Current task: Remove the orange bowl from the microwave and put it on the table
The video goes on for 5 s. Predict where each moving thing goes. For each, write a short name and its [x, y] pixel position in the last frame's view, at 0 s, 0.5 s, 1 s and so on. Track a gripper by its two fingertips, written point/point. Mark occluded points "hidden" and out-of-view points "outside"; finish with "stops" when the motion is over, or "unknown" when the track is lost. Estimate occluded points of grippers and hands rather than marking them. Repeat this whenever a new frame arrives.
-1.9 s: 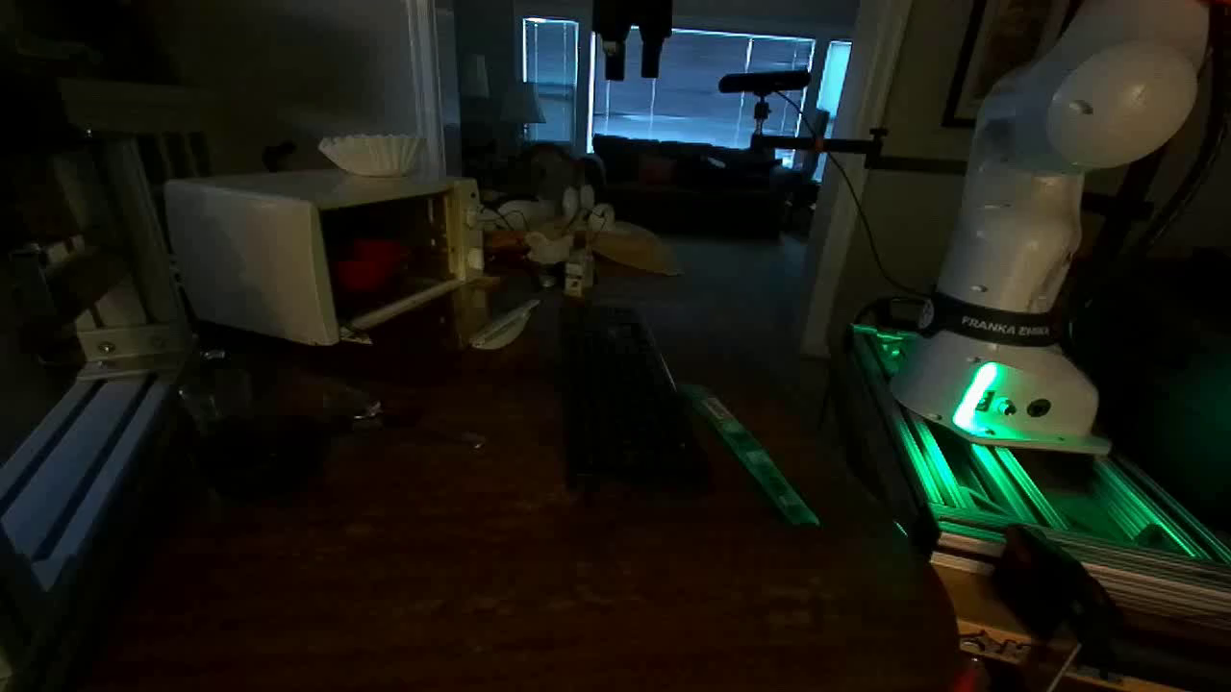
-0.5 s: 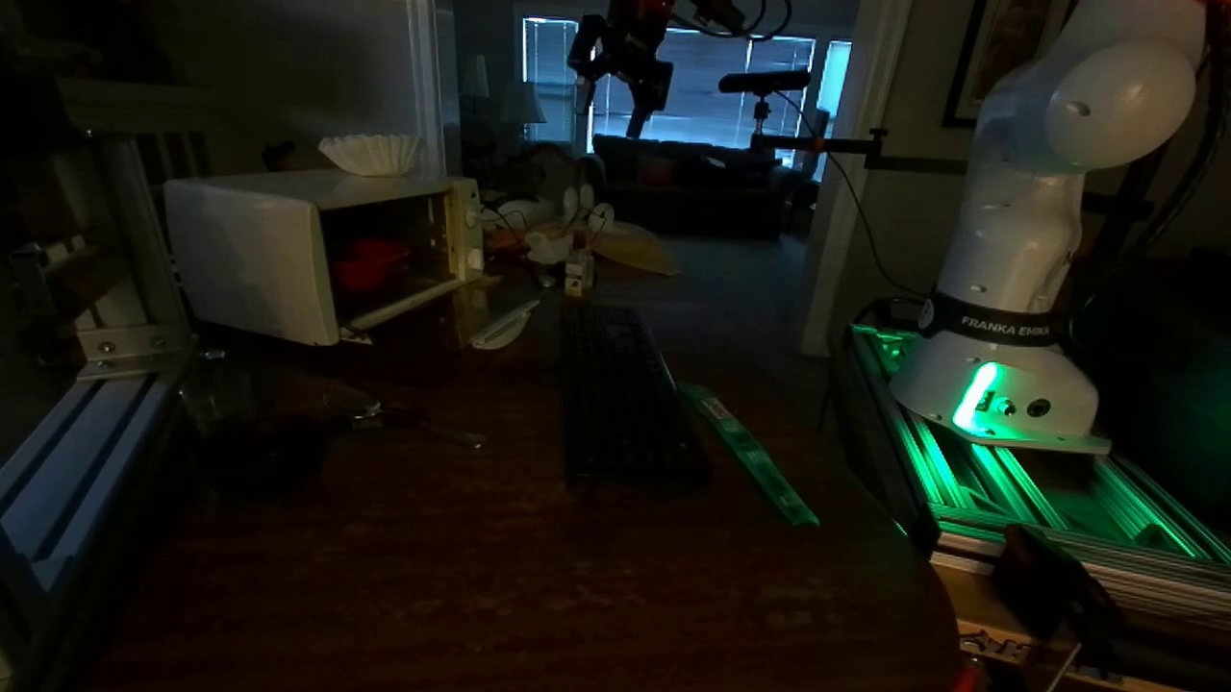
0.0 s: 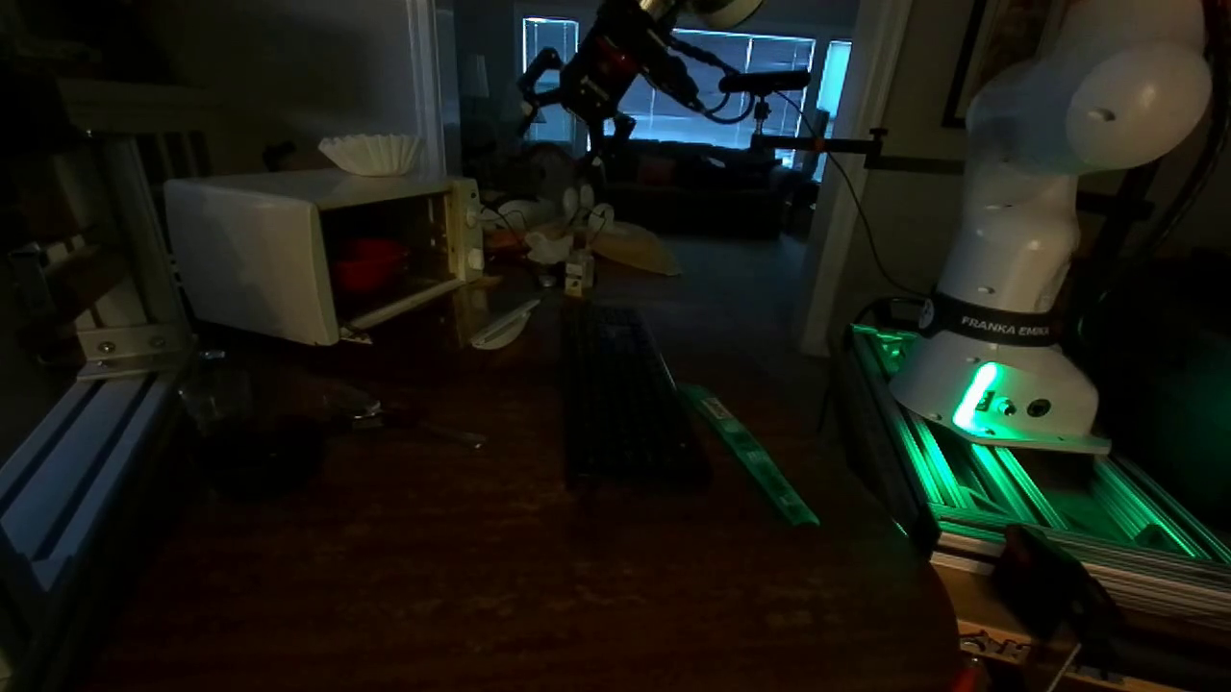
gripper: [574, 177]/[521, 140] [547, 207]/[492, 165] [545, 212]/[490, 169] [551, 203]/[502, 159] [547, 232]/[502, 189] [522, 271]/[480, 230] [505, 277]/[464, 235] [505, 276]/[464, 235] [504, 276]/[463, 234] [490, 275]/[448, 231] [475, 285]/[434, 240]

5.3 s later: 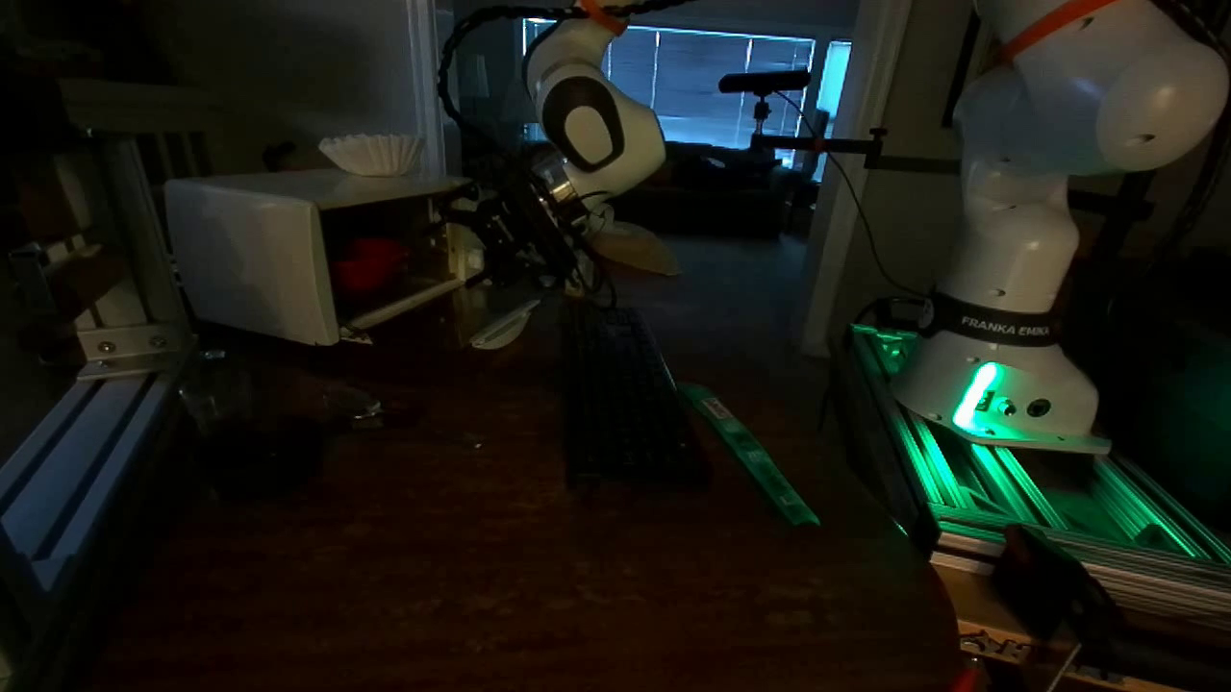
gripper: [465, 285]/[425, 238] [464, 286]/[425, 239] [464, 286]/[425, 239] [464, 286]/[425, 239] [464, 286]/[425, 239] [464, 286]/[425, 239] [464, 286]/[425, 239] [464, 286]/[425, 239] [462, 285]/[423, 237] [447, 279]/[408, 229] [438, 281]/[399, 229]

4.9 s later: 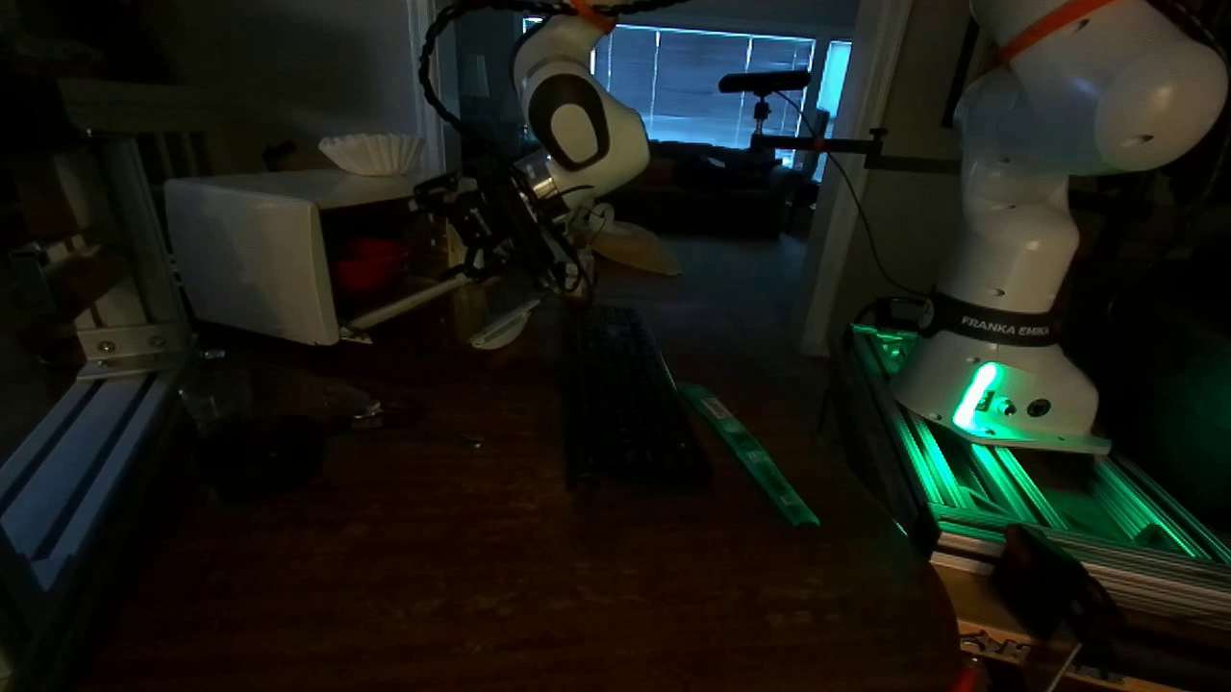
orange bowl: [367, 263] [367, 263] [367, 263] [367, 263] [367, 263] [367, 263] [364, 262] [361, 259] [362, 257] [372, 252] [393, 235]
gripper: [438, 279]/[400, 227] [427, 279]/[397, 239] [411, 267]/[388, 231] [404, 272]/[382, 235] [396, 275]/[375, 238] [391, 268]/[372, 231] [380, 255]/[372, 239] [377, 254]/[371, 240] [374, 248]/[373, 247] [394, 246]/[393, 245] [428, 234]/[427, 233]

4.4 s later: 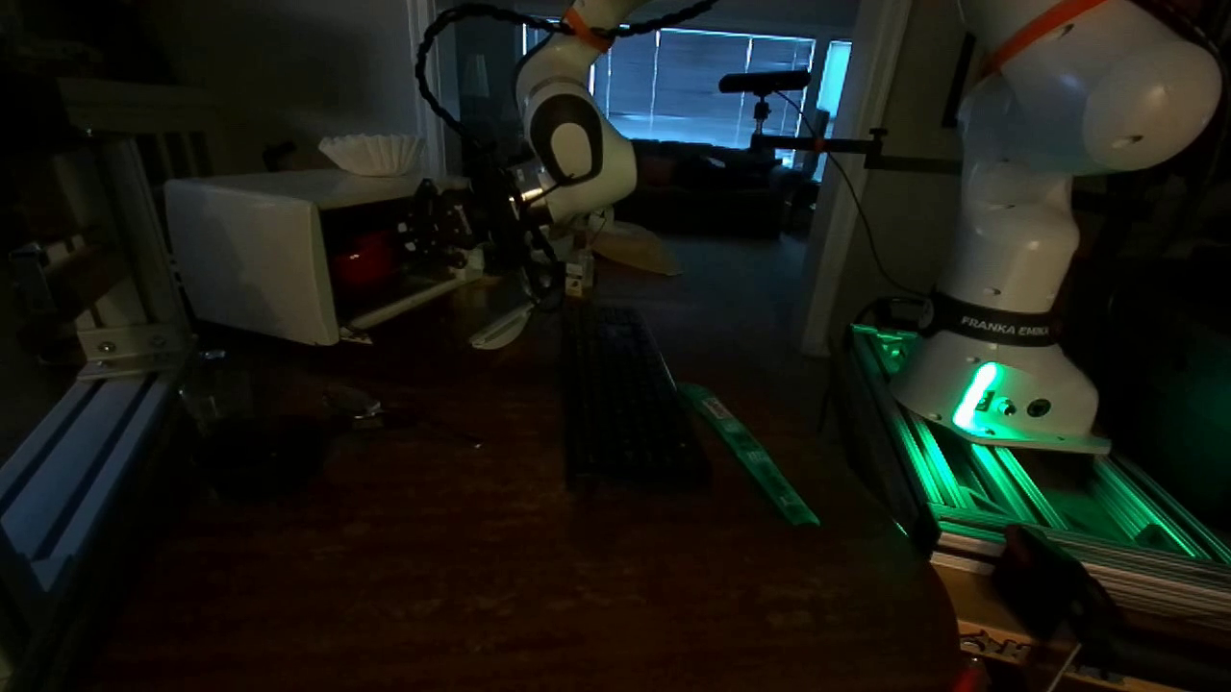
orange bowl: [367, 256] [389, 238] [410, 221] [436, 203] [458, 188] [446, 173] [448, 171] [448, 171] [430, 173] [413, 192] [430, 210]
gripper: [386, 248]/[385, 247] [423, 236]/[422, 235] [440, 215]/[440, 213] [464, 178]/[464, 177] [492, 167]/[491, 166] [486, 147]/[485, 145] [487, 146]/[486, 144] [487, 146]/[486, 144] [478, 144]/[478, 142] [472, 160]/[472, 158] [508, 170]/[508, 167]

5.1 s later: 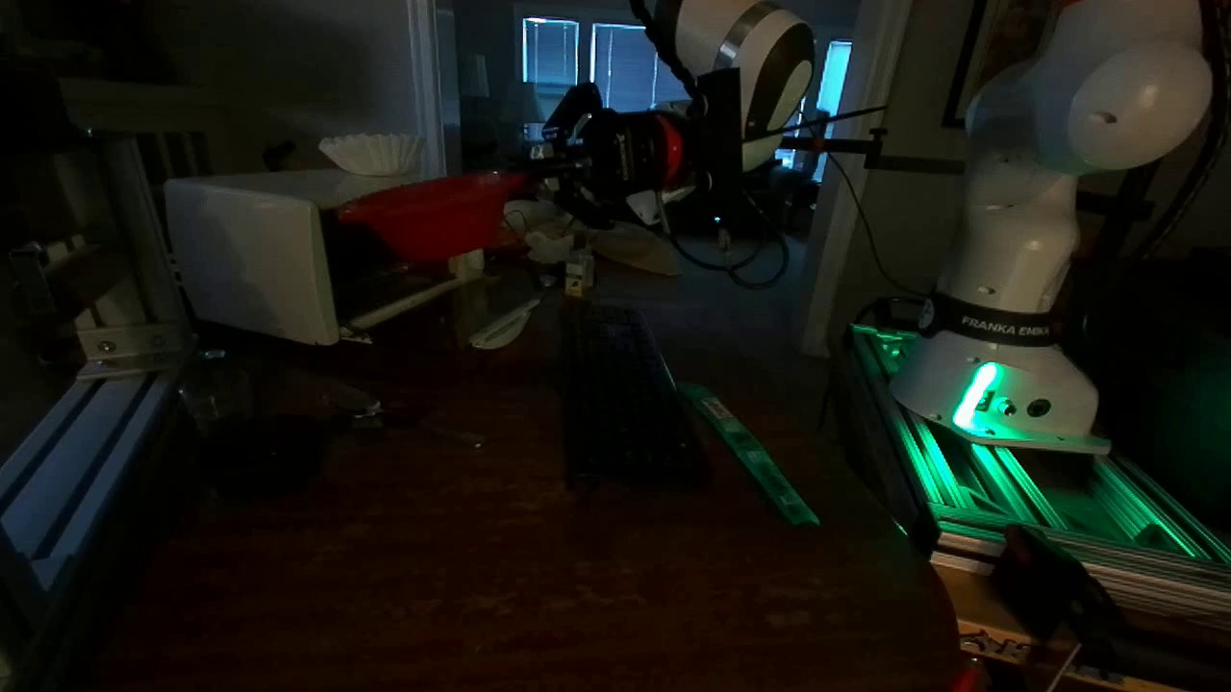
orange bowl: [435, 215] [461, 296] [487, 377] [468, 398] [449, 419] [426, 445] [394, 481] [377, 497] [371, 511] [377, 511] [383, 510]
gripper: [517, 180]/[516, 178] [555, 258]/[554, 255] [570, 328]/[569, 326] [546, 360]/[545, 358] [532, 362]/[531, 359] [517, 401]/[517, 399] [488, 432]/[488, 430] [468, 449]/[468, 447] [468, 458]/[461, 444] [482, 473]/[457, 414] [496, 473]/[462, 407]

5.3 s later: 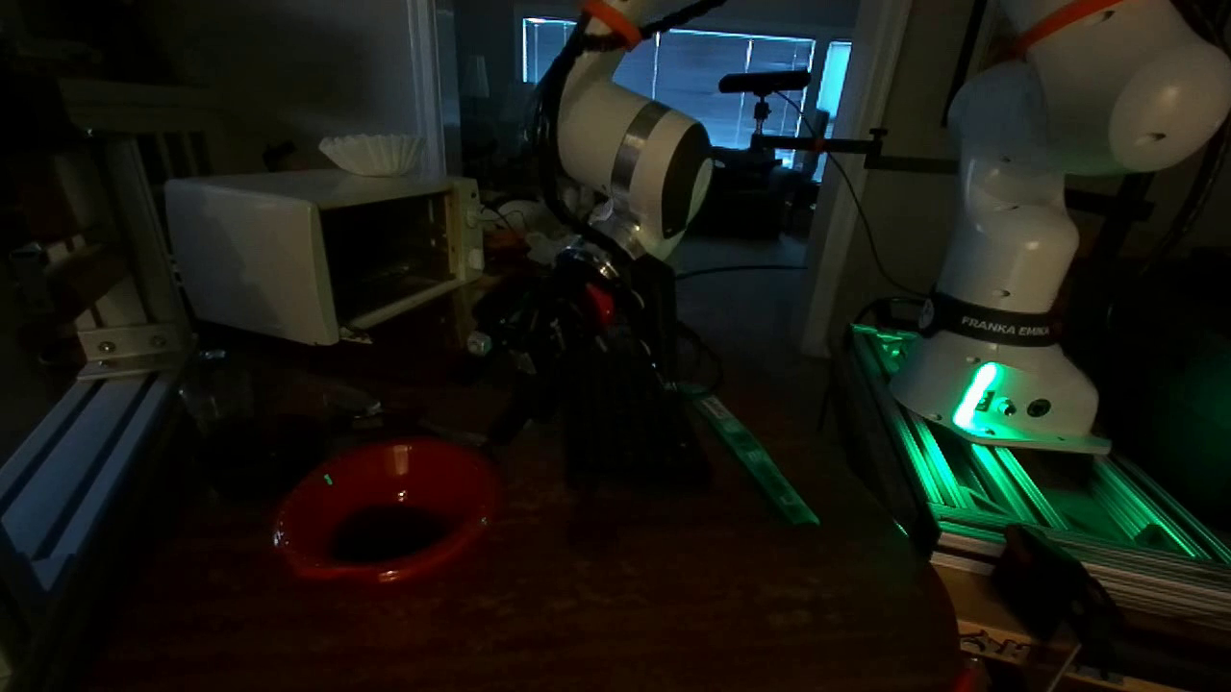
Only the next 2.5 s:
gripper: [498, 444]/[464, 389] [521, 360]/[497, 324] [553, 312]/[545, 300] [583, 278]/[588, 289] [603, 209]/[611, 227] [604, 208]/[613, 227]

